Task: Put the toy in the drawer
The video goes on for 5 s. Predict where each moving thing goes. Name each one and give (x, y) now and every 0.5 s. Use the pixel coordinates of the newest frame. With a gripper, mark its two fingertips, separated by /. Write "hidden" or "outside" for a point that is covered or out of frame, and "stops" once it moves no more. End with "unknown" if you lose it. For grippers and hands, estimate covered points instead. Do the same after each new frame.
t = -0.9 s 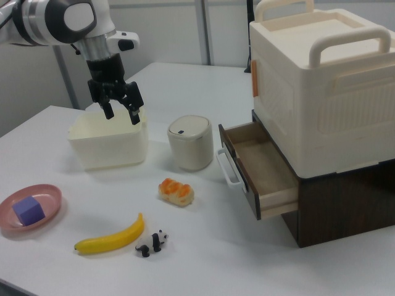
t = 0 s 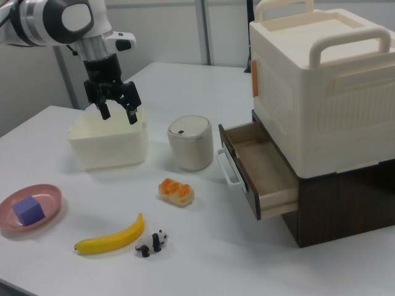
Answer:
black and white panda toy: (152, 244) (152, 244) (152, 244) (152, 244) (153, 244) (157, 236) (164, 225) (187, 188) (223, 151) (253, 162) (278, 171)
gripper: (133, 122)/(108, 118) (132, 135)/(107, 132) (139, 166)/(114, 161) (164, 219)/(141, 206) (170, 248)/(155, 233) (172, 251)/(163, 242) (171, 247)/(165, 241) (199, 175)/(190, 172) (244, 130)/(233, 131) (271, 127)/(241, 134) (214, 127)/(187, 127)

